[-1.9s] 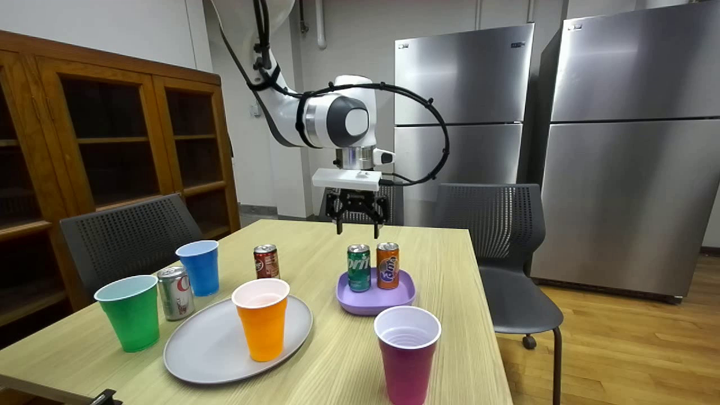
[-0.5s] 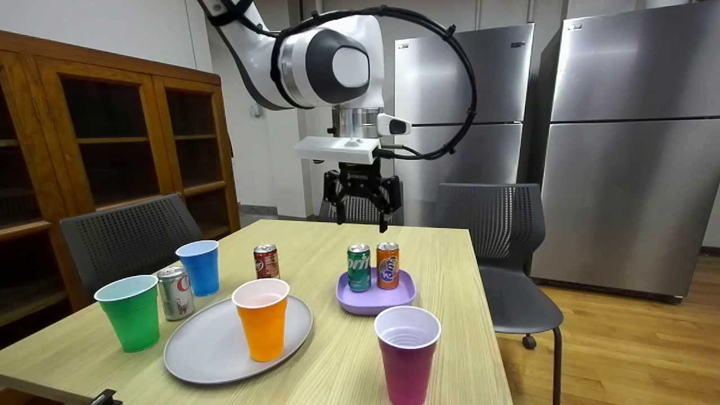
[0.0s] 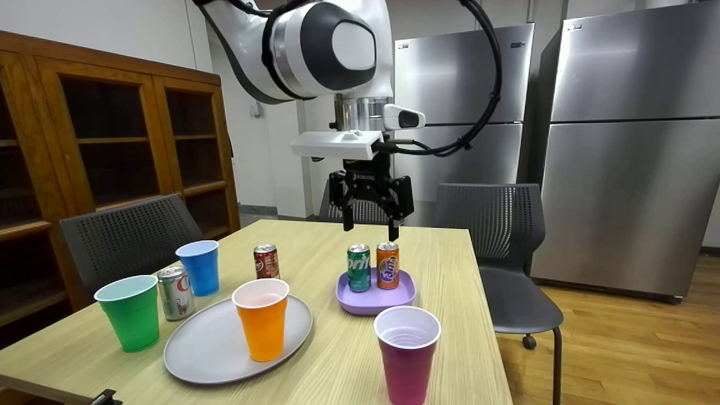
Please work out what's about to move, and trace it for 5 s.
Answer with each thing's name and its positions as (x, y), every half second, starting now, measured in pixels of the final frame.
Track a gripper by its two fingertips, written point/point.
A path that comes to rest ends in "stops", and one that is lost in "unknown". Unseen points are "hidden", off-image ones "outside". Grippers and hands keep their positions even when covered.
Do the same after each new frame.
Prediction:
purple plastic cup: (407, 357) (407, 357) (407, 357) (407, 357) (407, 357) (407, 357) (410, 356) (420, 354) (419, 340) (402, 293) (376, 276)
gripper: (394, 239)/(350, 231) (401, 251)/(355, 242) (400, 271)/(354, 257) (401, 286)/(357, 270) (405, 311)/(361, 293) (416, 324)/(373, 306) (409, 331)/(389, 323) (404, 328)/(402, 328) (401, 314)/(399, 314) (385, 273)/(384, 273) (356, 249)/(355, 249)

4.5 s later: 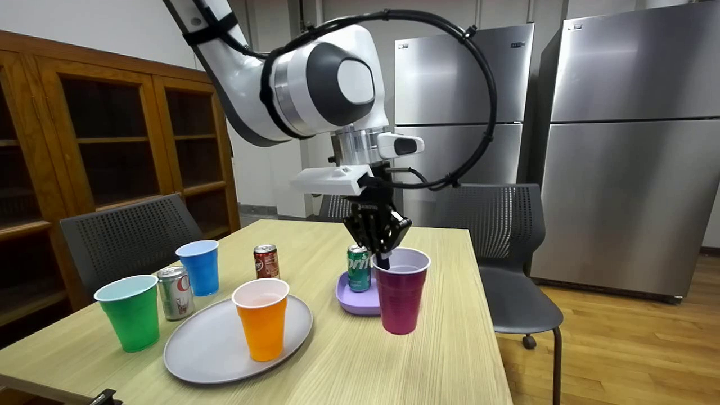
purple plastic cup: (401, 290) (374, 275) (348, 259) (326, 252) (306, 250) (281, 249) (260, 251) (239, 258) (231, 265) (230, 270) (232, 274)
gripper: (384, 271)/(382, 270) (354, 248)/(353, 248) (331, 239)/(330, 239) (313, 240)/(312, 240) (296, 238)/(294, 238) (267, 237)/(266, 237) (247, 239)/(246, 239) (226, 245)/(224, 245) (216, 252)/(214, 252) (217, 256)/(215, 256) (221, 258)/(220, 258)

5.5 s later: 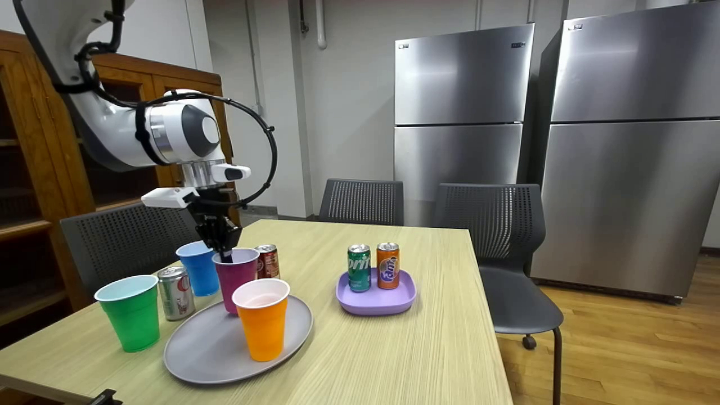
gripper: (228, 265)/(227, 265) (231, 266)/(230, 266) (231, 268)/(229, 267) (237, 265)/(223, 263) (242, 248)/(218, 245) (245, 235)/(223, 233) (259, 237)/(237, 235) (271, 247)/(250, 245) (271, 250)/(250, 249) (242, 243)/(232, 244) (228, 233)/(219, 234)

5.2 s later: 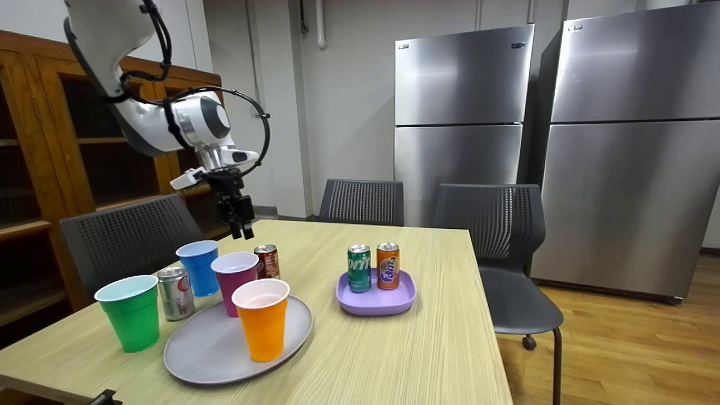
dark red Dr Pepper can: (267, 266) (267, 266) (267, 266) (267, 266) (267, 266) (267, 266) (265, 266) (264, 266) (265, 262) (274, 252) (290, 239)
gripper: (251, 237)/(239, 238) (299, 248)/(280, 248) (299, 248)/(280, 247) (299, 248)/(280, 247) (284, 250)/(267, 245) (276, 255)/(260, 249) (275, 257)/(260, 251) (273, 259)/(262, 255) (273, 258)/(262, 254) (281, 247)/(270, 242) (300, 232)/(287, 227)

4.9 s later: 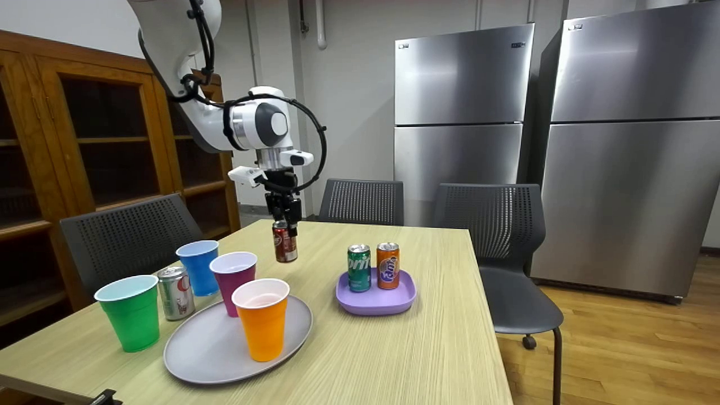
dark red Dr Pepper can: (285, 242) (304, 229) (323, 217) (337, 211) (352, 205) (367, 214) (380, 235) (384, 252) (387, 269) (389, 273) (391, 276)
gripper: (294, 236)/(282, 231) (313, 226)/(299, 220) (334, 213)/(318, 208) (352, 204)/(334, 199) (366, 200)/(347, 195) (384, 206)/(363, 202) (395, 228)/(373, 223) (399, 248)/(378, 242) (401, 263)/(381, 256) (402, 269)/(383, 261) (404, 271)/(384, 264)

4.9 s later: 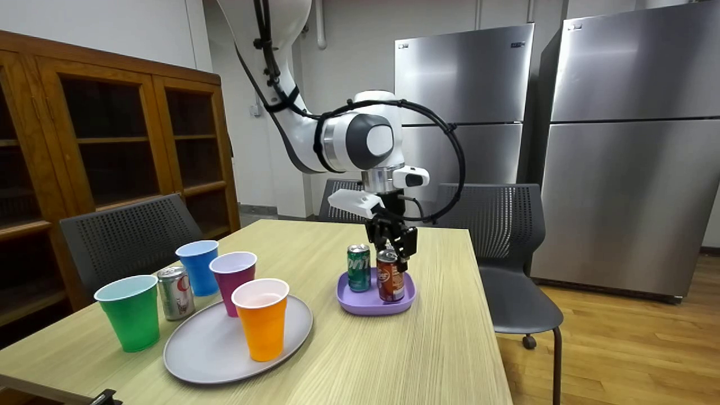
gripper: (403, 271)/(384, 264) (407, 269)/(383, 260) (410, 263)/(382, 252) (406, 239)/(378, 229) (388, 211)/(361, 203) (352, 194)/(326, 188) (315, 188)/(288, 182) (277, 186)/(247, 182) (265, 186)/(233, 183) (259, 187)/(226, 184) (237, 198)/(202, 195)

